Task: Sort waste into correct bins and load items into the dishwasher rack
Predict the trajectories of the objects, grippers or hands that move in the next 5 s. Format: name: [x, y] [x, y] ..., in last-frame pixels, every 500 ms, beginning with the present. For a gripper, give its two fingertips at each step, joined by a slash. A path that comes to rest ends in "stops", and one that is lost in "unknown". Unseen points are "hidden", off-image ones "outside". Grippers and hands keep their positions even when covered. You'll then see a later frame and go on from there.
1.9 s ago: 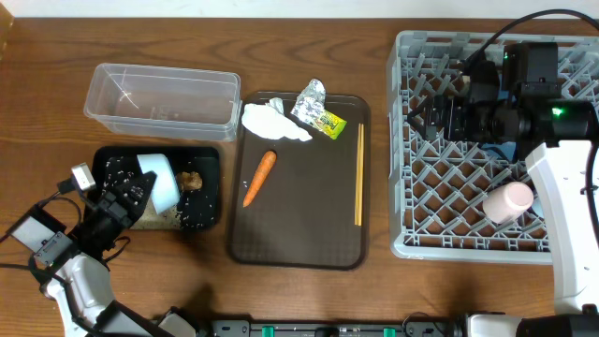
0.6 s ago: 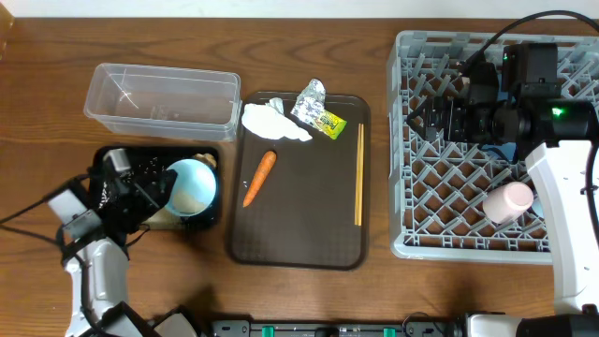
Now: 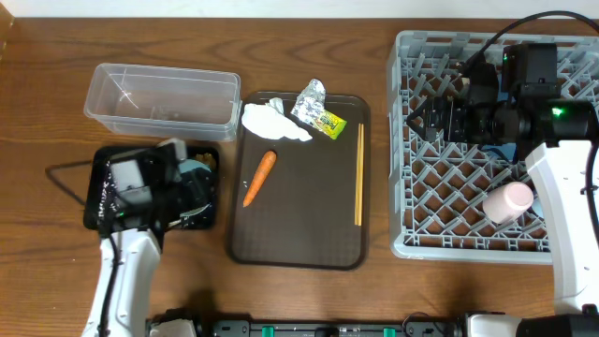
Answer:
light blue bowl: [187, 185] [185, 187] [183, 189] [179, 191] [176, 192] [172, 192] hidden hidden hidden hidden [159, 164]
robot's left gripper: [201, 180]/[218, 176] [195, 181]/[212, 178] [197, 177]/[213, 175] [203, 179]/[212, 179] [195, 187]/[202, 187] [196, 194]/[207, 193] [200, 193]/[201, 193] [200, 190]/[201, 190] [203, 199]/[204, 199] [199, 163]/[200, 163] [174, 144]/[175, 144]

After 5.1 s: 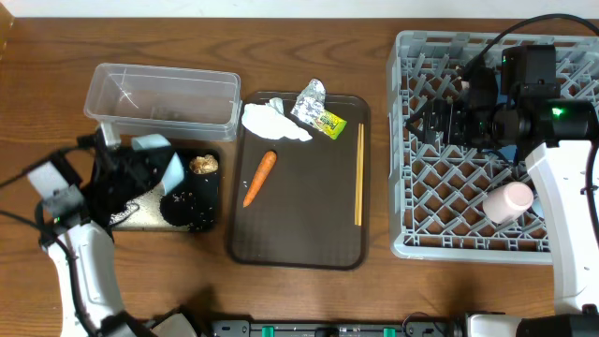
light blue bowl: [159, 164] [160, 168] [161, 172] [163, 171] [168, 169] [173, 164] [179, 159] [206, 138] [306, 110] [399, 101] [430, 124]
robot's left gripper: [173, 150]/[173, 150] [182, 173]/[182, 173] [172, 167]/[173, 167] [172, 158]/[172, 158] [178, 159]/[178, 159] [176, 154]/[177, 154] [181, 156]/[182, 156] [206, 128]/[207, 129] [311, 107]/[311, 107] [428, 104]/[428, 104] [456, 133]/[457, 133]
robot's right gripper: [410, 124]/[453, 129] [410, 124]/[453, 129] [410, 123]/[453, 128] [410, 124]/[453, 128] [410, 124]/[453, 129] [410, 125]/[453, 130] [410, 126]/[453, 131] [411, 125]/[454, 130] [462, 116]/[503, 139] [516, 123]/[555, 157] [520, 128]/[559, 164]

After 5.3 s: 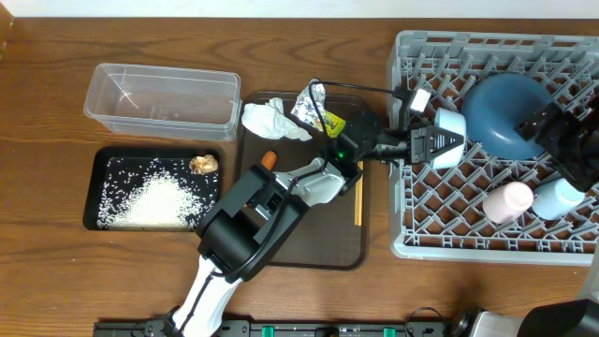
crumpled white napkin: [273, 122] [273, 122] [273, 122] [273, 122] [273, 122] [273, 122] [273, 122] [273, 122] hidden hidden [197, 118]
robot's left gripper: [462, 137]/[463, 138] [453, 131]/[454, 132] [429, 119]/[443, 119] [387, 99]/[397, 96] [343, 60]/[352, 56] [231, 91]/[272, 84] [259, 110]/[290, 115] [276, 130]/[286, 133] [257, 97]/[258, 97] [198, 98]/[226, 99] [281, 81]/[309, 91]
robot's right gripper: [520, 129]/[558, 164] [519, 132]/[559, 168] [519, 132]/[559, 167] [519, 132]/[559, 166] [450, 110]/[485, 126] [353, 120]/[395, 111] [411, 102]/[459, 107] [427, 105]/[475, 114] stops

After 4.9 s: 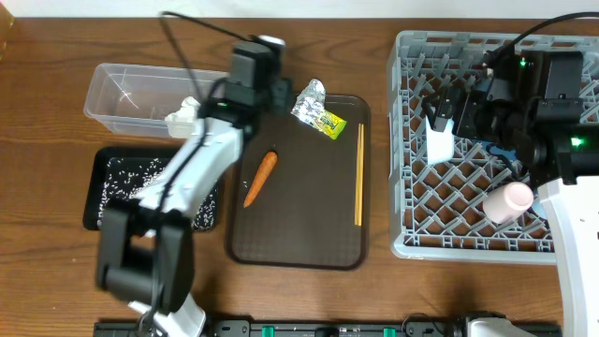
silver and yellow wrapper: [317, 110] [320, 112] [312, 115] [252, 98] [215, 94] [204, 99] stops
orange carrot: [260, 178] [260, 178] [261, 179] [265, 180] [266, 181] [266, 181] [265, 183] [264, 186] [263, 189] [210, 188] [182, 188]
robot's left gripper: [265, 75]/[293, 83] [302, 103]/[323, 113] [306, 116]/[307, 117] [241, 83]/[242, 83] [177, 90]/[210, 83] [191, 105]/[227, 101] [258, 172]/[288, 183] [257, 177]/[277, 185] [262, 185]/[269, 188] [205, 179]/[214, 177] [168, 196]/[176, 185]
robot's right gripper: [427, 103]/[475, 112] [426, 107]/[475, 116] [426, 109]/[474, 118] [426, 112]/[474, 122] [426, 116]/[474, 125] [426, 117]/[474, 126] [426, 110]/[474, 119] stops

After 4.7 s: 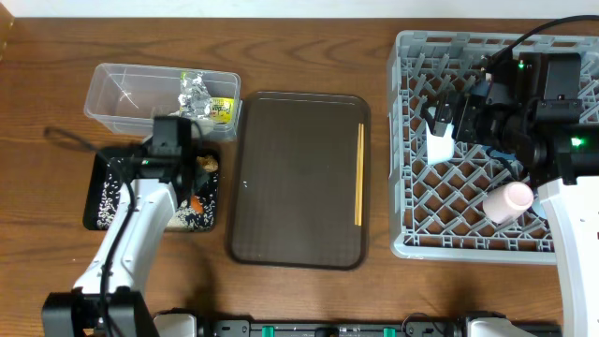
robot's left gripper: [178, 185]/[185, 180] [161, 203]/[184, 171] [176, 172]/[204, 157] [200, 157]/[230, 157] [179, 165]/[226, 165] stops
robot's right gripper: [426, 109]/[474, 117] [426, 109]/[474, 118] [426, 104]/[475, 112] [399, 106]/[440, 109] [346, 146]/[365, 147] [340, 169]/[355, 172] [342, 170]/[355, 172] [343, 166]/[360, 167] [334, 167]/[354, 167] [340, 169]/[364, 168] [337, 169]/[361, 169]

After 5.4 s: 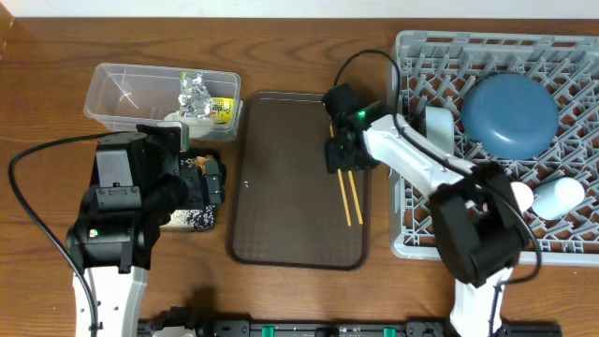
wooden chopstick: [340, 175] [331, 177] [329, 178] [351, 139] [421, 123] [462, 128] [458, 140] stops
wooden chopstick: [351, 174] [351, 174] [351, 174] [351, 174] [351, 174] [351, 174] [351, 174] [350, 174] [346, 175] [351, 150] [453, 112]
robot's right gripper: [332, 164]/[354, 162] [321, 167]/[336, 164] [330, 175]/[331, 175] [353, 136]/[353, 136] [464, 101]/[464, 101] [468, 114]/[471, 114] [450, 104]/[472, 105] [344, 142]/[360, 139] [344, 174]/[350, 174] [352, 157]/[352, 157] [480, 96]/[480, 96]

